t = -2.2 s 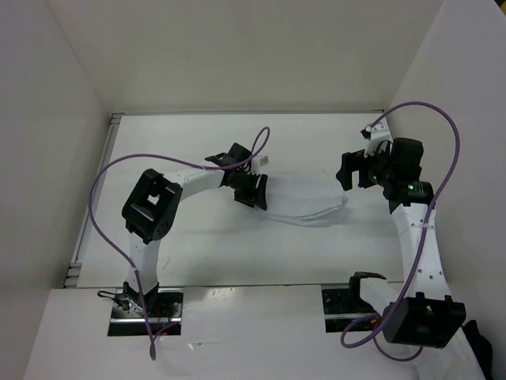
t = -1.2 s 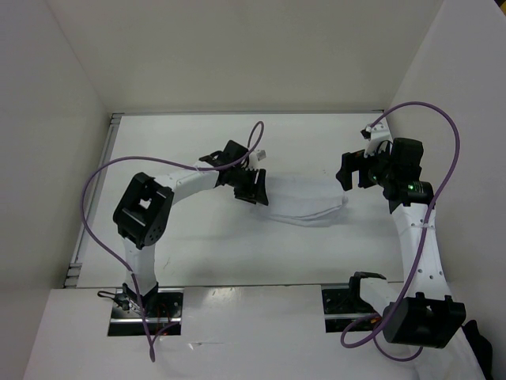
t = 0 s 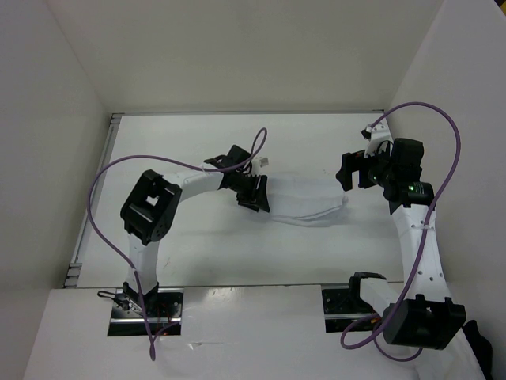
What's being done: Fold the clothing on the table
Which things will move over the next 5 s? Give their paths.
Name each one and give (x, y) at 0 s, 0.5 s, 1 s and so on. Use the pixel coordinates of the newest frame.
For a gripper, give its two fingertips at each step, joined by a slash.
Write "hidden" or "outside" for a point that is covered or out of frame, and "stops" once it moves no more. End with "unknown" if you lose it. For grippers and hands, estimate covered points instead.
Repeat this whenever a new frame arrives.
robot's left gripper: (260, 211)/(269, 211) (272, 195)/(274, 195) (263, 154)/(272, 147) (259, 177)/(270, 175) (248, 180)/(260, 177) (244, 185)/(256, 181) (243, 186)/(256, 182) (243, 187)/(255, 184) (241, 188)/(253, 185) stops
robot's right gripper: (337, 175)/(362, 167) (337, 175)/(362, 167) (338, 175)/(363, 166) (355, 201)/(371, 178) (349, 207)/(356, 181) (343, 217)/(346, 191) (343, 223)/(345, 197) (343, 223)/(345, 198) (341, 223)/(342, 203) (339, 205)/(339, 205) (331, 190)/(331, 190)

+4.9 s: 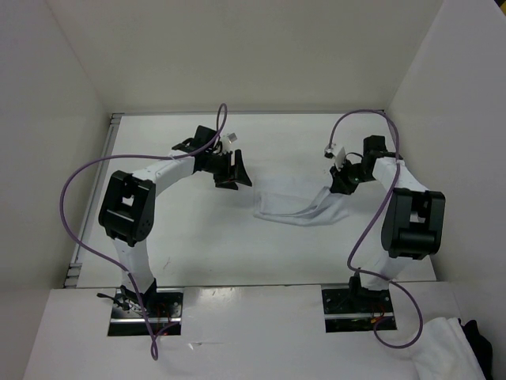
robot's left gripper: (239, 188)/(251, 184) (237, 191)/(250, 187) (237, 192)/(251, 189) (243, 197)/(259, 208) (255, 188)/(270, 202) (248, 167)/(267, 177) (240, 160)/(258, 167) (264, 173)/(276, 177) (259, 174)/(272, 177) (262, 177)/(274, 180) (264, 176)/(273, 178)
robot's right gripper: (332, 190)/(332, 189) (338, 183)/(338, 183) (336, 179)/(344, 178) (341, 164)/(351, 162) (343, 165)/(353, 162) (345, 169)/(355, 166) (343, 179)/(352, 176) (337, 195)/(346, 193) (339, 181)/(347, 179) (338, 179)/(345, 178) (335, 180)/(341, 179)

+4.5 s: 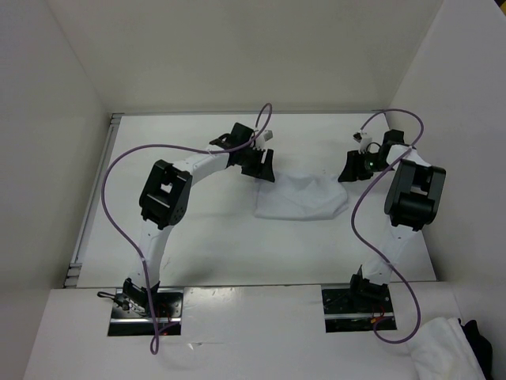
white cloth garment: (300, 196) (300, 196) (301, 196) (302, 196) (302, 196) (302, 196) (302, 196) (300, 196) (299, 196) (300, 204) (298, 208)
robot's left gripper: (262, 177)/(274, 180) (264, 176)/(273, 178) (269, 176)/(269, 176) (263, 178)/(264, 178) (261, 167)/(275, 169) (262, 175)/(275, 177) (270, 171)/(276, 172) (274, 172)/(274, 172) (268, 163)/(268, 163) (265, 186)/(265, 186) (259, 186)/(259, 186)
robot's right gripper: (338, 180)/(346, 179) (335, 180)/(341, 179) (337, 178)/(337, 178) (339, 172)/(339, 172) (339, 175)/(339, 175) (339, 175)/(339, 175) (339, 176)/(339, 176) (339, 176)/(339, 176) (342, 183)/(342, 183) (337, 196)/(337, 196) (337, 205)/(337, 205)

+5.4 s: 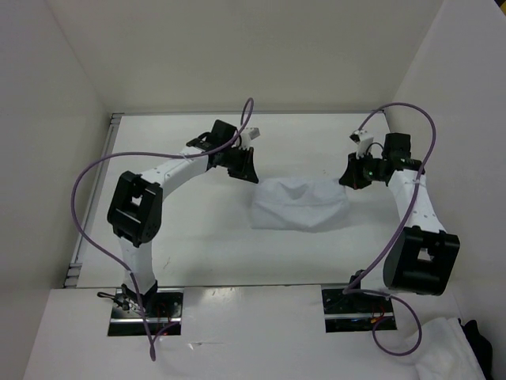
robot's left gripper: (257, 181)/(257, 181) (259, 182)/(259, 182) (257, 181)/(262, 182) (256, 159)/(263, 160) (290, 198)/(290, 198) (278, 199)/(278, 199) (272, 199)/(272, 199) (262, 184)/(265, 184) (265, 185)/(269, 185) (262, 190)/(267, 190) (255, 193)/(260, 193)
robot's right gripper: (340, 181)/(340, 181) (342, 180)/(342, 180) (341, 182)/(345, 182) (345, 164)/(346, 163) (324, 191)/(324, 191) (309, 197)/(309, 197) (303, 186)/(303, 186) (324, 182)/(335, 180) (328, 197)/(338, 198) (333, 187)/(344, 188) (328, 186)/(337, 187)

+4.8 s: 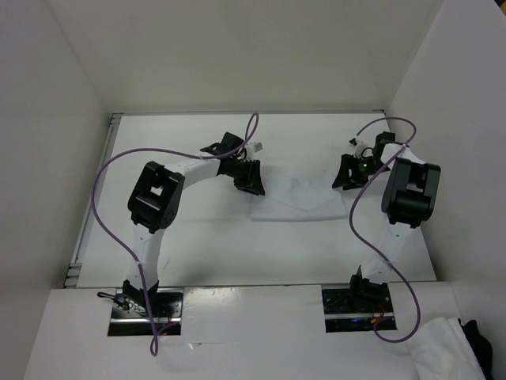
white cloth garment: (297, 199) (295, 199) (296, 196) (300, 185) (300, 179) (294, 181) (288, 183) (285, 184) (283, 184) stops
robot's left gripper: (259, 193)/(264, 193) (250, 193)/(255, 193) (249, 195)/(254, 194) (261, 196)/(265, 196) (273, 194)/(277, 194) (276, 194)/(281, 194) (276, 194)/(281, 194) (263, 194)/(268, 194) (252, 164)/(252, 164) (271, 161)/(272, 161) (272, 186)/(272, 186)
robot's right gripper: (332, 187)/(342, 188) (324, 187)/(329, 188) (328, 184)/(328, 184) (311, 162)/(311, 162) (299, 150)/(299, 150) (286, 165)/(286, 165) (281, 174)/(282, 174) (275, 161)/(283, 161) (290, 186)/(290, 186) (290, 191)/(290, 191) (289, 203)/(289, 203)

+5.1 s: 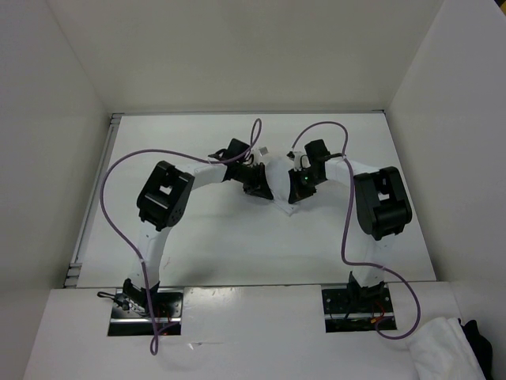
white cloth garment: (281, 184) (282, 187) (280, 191) (276, 193) (273, 194) (272, 195) (270, 196) (268, 197) (268, 197) (264, 196) (263, 196)
robot's left gripper: (273, 197)/(273, 197) (274, 196)/(274, 196) (282, 195)/(282, 195) (270, 202)/(270, 202) (270, 202)/(270, 202) (268, 203)/(268, 203) (265, 203)/(265, 203) (262, 204)/(262, 204) (262, 204)/(262, 204) (257, 202)/(257, 202) (256, 201)/(256, 201)
robot's right gripper: (289, 202)/(289, 202) (291, 207)/(291, 207) (291, 207)/(291, 207) (288, 205)/(288, 205) (285, 215)/(285, 215) (284, 188)/(284, 188) (283, 190)/(283, 190) (267, 172)/(267, 172) (265, 177)/(265, 177) (288, 172)/(288, 172) (292, 190)/(292, 190)

